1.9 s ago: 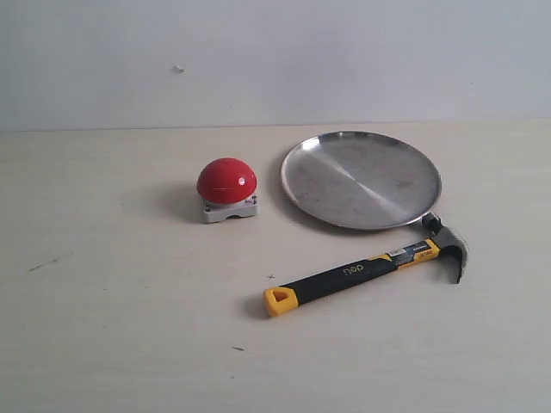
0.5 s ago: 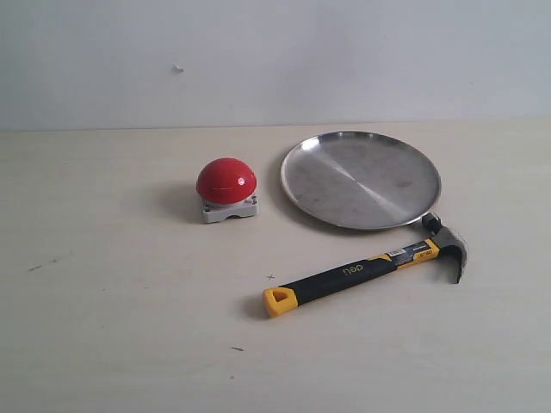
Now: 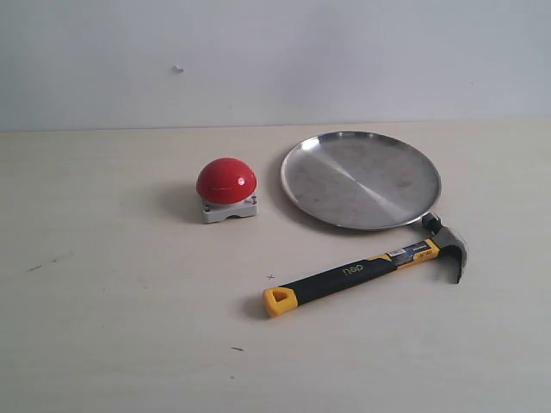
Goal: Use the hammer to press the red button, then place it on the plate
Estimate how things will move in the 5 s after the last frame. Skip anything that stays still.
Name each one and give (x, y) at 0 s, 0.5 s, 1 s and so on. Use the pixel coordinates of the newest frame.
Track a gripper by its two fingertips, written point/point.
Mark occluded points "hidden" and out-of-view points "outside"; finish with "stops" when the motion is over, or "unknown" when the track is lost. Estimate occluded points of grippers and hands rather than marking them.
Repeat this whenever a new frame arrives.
robot's left gripper: outside (1, 171)/(2, 172) (246, 183)/(246, 184) (362, 228)/(363, 229) (412, 249)/(413, 250) (409, 257)/(409, 257) (415, 262)/(415, 262) (402, 251)/(418, 279) (402, 252)/(417, 280) (403, 251)/(418, 279) (395, 268)/(410, 296)

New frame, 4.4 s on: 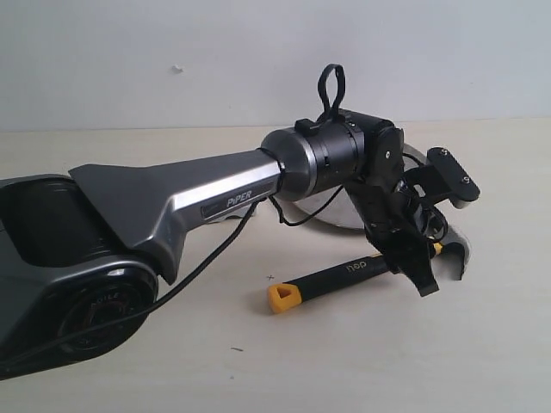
black and yellow hammer: (372, 265) (368, 270) (364, 275) (360, 280) (360, 280) (360, 280) (360, 280) (359, 280) (355, 290) (353, 300) (353, 301)
robot's left gripper: (403, 251)/(419, 279) (394, 267)/(409, 295) (405, 253)/(420, 281) (402, 231)/(418, 265) (416, 242)/(434, 281) (410, 252)/(427, 290) (409, 251)/(428, 288) (405, 261)/(417, 287) (397, 275)/(407, 296) (398, 292)/(409, 313) (389, 285)/(406, 321)

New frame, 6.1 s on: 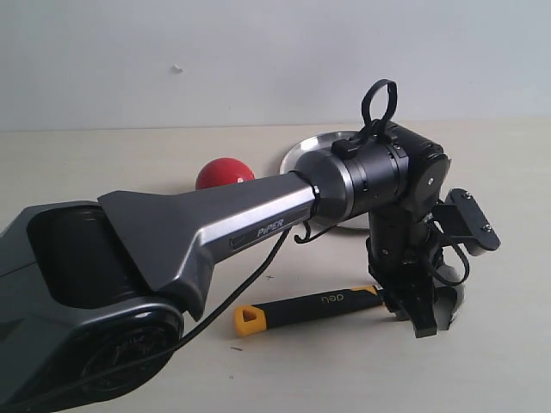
black and yellow hammer: (353, 301) (353, 299) (366, 281) (362, 251) (354, 217) (328, 191) (234, 191) (218, 181) (223, 175) (256, 191) (264, 206)
robot's left gripper: (393, 282)/(407, 320) (396, 289)/(404, 312) (409, 274)/(424, 295) (417, 193)/(439, 206) (408, 154)/(432, 163) (347, 123)/(375, 127) (191, 98)/(216, 88) (171, 109)/(179, 88) (168, 123)/(171, 98) (211, 138)/(215, 114) (214, 169)/(217, 146)

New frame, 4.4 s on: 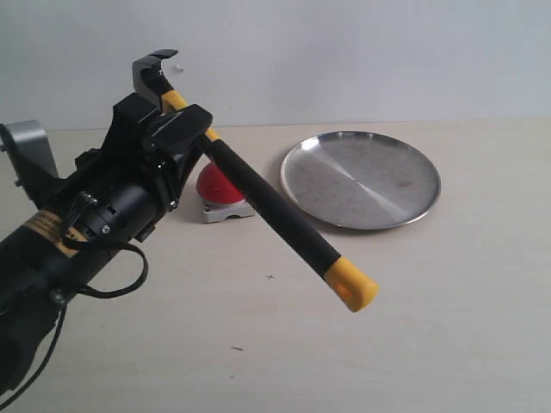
black and yellow hammer: (254, 188) (262, 203) (268, 210) (271, 212) (274, 215) (279, 221) (282, 225) (284, 230) (305, 216) (301, 196) (298, 183)
robot's left gripper: (200, 135)/(204, 111) (213, 164)/(216, 141) (217, 171)/(219, 148) (221, 172)/(223, 149) (224, 173)/(227, 150) (231, 175)/(234, 153) (236, 177)/(240, 155) (237, 178)/(241, 156) (262, 154)/(267, 132) (249, 147)/(252, 124) (244, 135)/(248, 113)
robot's right gripper: outside outside outside outside (467, 195)/(496, 179) (320, 256)/(354, 218) (277, 281)/(314, 242) (279, 295)/(315, 257) (278, 271)/(314, 239) (304, 268)/(327, 248) (301, 248)/(318, 233)

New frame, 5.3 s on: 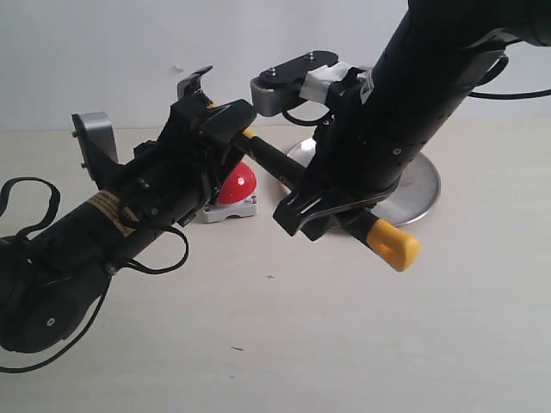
black and yellow hammer: (297, 176) (303, 160) (331, 132) (324, 137) (317, 142) (315, 147) (329, 150) (327, 144) (320, 120) (275, 135) (277, 160)
robot's left gripper: (245, 140)/(253, 105) (260, 152)/(272, 117) (280, 159)/(295, 128) (274, 185)/(274, 185) (88, 199)/(88, 199) outside outside stops
robot's right gripper: (301, 237)/(319, 223) (304, 206)/(322, 193) (326, 179)/(345, 166) (338, 139)/(360, 128) (313, 170)/(334, 162) (300, 183)/(321, 176) (325, 180)/(346, 172) (320, 191)/(340, 182) (329, 156)/(347, 150) (260, 168)/(278, 164) (269, 193)/(288, 186)

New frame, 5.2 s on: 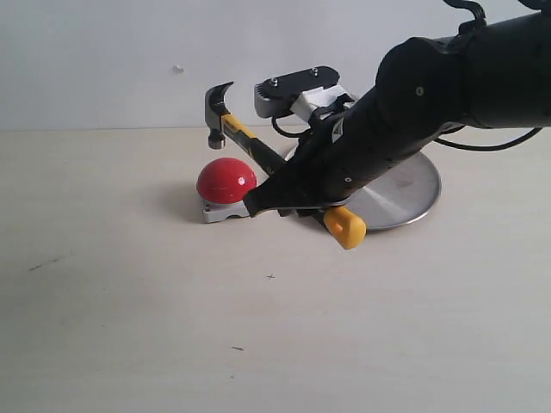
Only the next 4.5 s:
black and yellow hammer: (282, 169) (279, 177) (271, 159) (267, 111) (359, 99) (393, 109) (394, 122) (379, 135) (377, 144) (367, 153)
robot's right gripper: (275, 208)/(294, 200) (274, 216)/(292, 208) (262, 155)/(281, 148) (259, 176)/(277, 170) (336, 141)/(356, 145) (342, 101)/(354, 112) (368, 158)/(380, 166) (356, 163)/(368, 170) (355, 164)/(366, 173) (344, 171)/(354, 179)

